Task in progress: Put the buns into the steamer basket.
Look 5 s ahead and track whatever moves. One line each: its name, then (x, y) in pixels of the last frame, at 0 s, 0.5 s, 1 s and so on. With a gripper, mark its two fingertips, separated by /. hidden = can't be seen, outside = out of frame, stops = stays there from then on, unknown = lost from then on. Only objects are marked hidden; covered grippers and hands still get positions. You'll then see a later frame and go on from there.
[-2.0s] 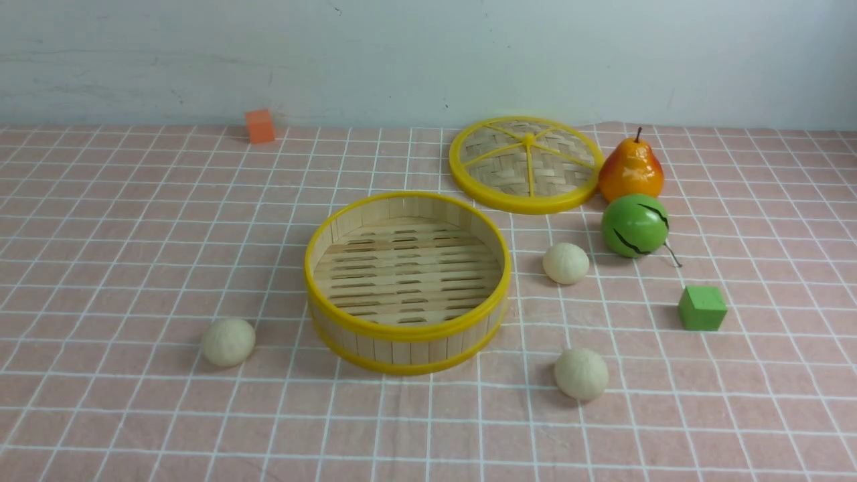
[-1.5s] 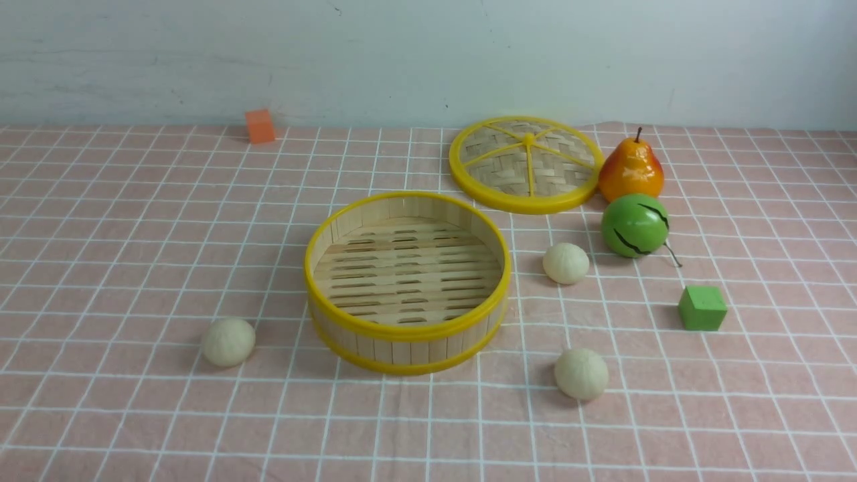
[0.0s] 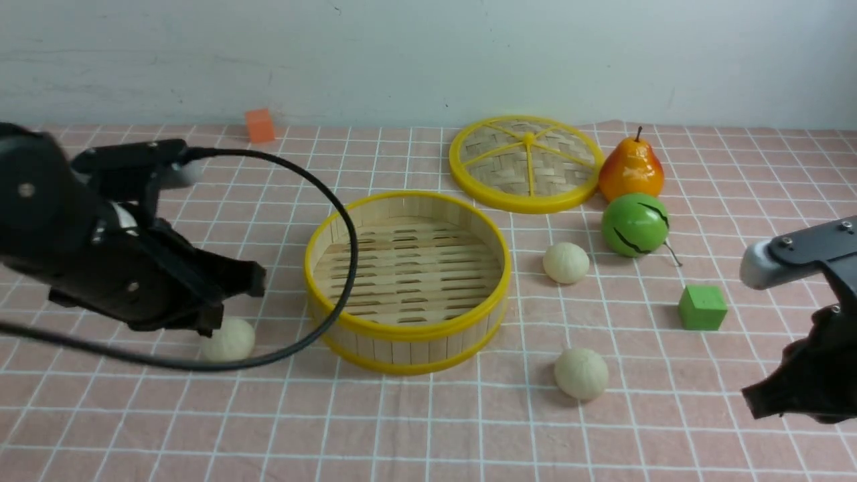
white bun: (228, 341) (233, 333) (260, 313) (350, 262) (348, 274) stops
white bun: (565, 262) (565, 262) (565, 262) (565, 262) (565, 262) (566, 260) (508, 257) (426, 256) (394, 256) stops
white bun: (581, 374) (581, 374) (581, 374) (581, 374) (581, 374) (581, 374) (581, 374) (581, 374) (581, 374) (582, 370) (531, 332)
robot's left gripper: (211, 316)/(215, 316) (220, 313)/(252, 309) (263, 267)/(263, 267) (350, 266)/(356, 267) (268, 123)/(313, 126) (15, 239)/(15, 239) outside outside outside outside outside
robot's right gripper: (777, 391)/(779, 391) (744, 398)/(745, 397) (740, 387)/(741, 387) (726, 400)/(729, 399) (601, 286)/(631, 277) (566, 268)/(580, 261) (470, 177)/(471, 176) (403, 244)/(435, 223) (543, 266)/(592, 245) (575, 375)/(606, 362) (570, 306)/(572, 305)

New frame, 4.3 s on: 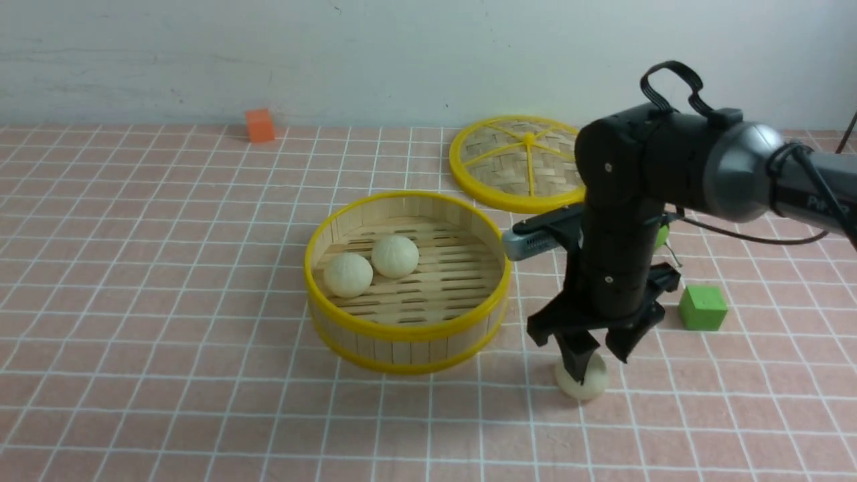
white bun: (581, 374) (583, 366) (453, 281) hidden (437, 281) stops
robot's right gripper: (570, 371)/(611, 353) (584, 359)/(591, 355) (441, 232)/(443, 230) (437, 287)/(458, 261) (532, 93)/(552, 77) (665, 320)/(665, 320) outside outside outside stops

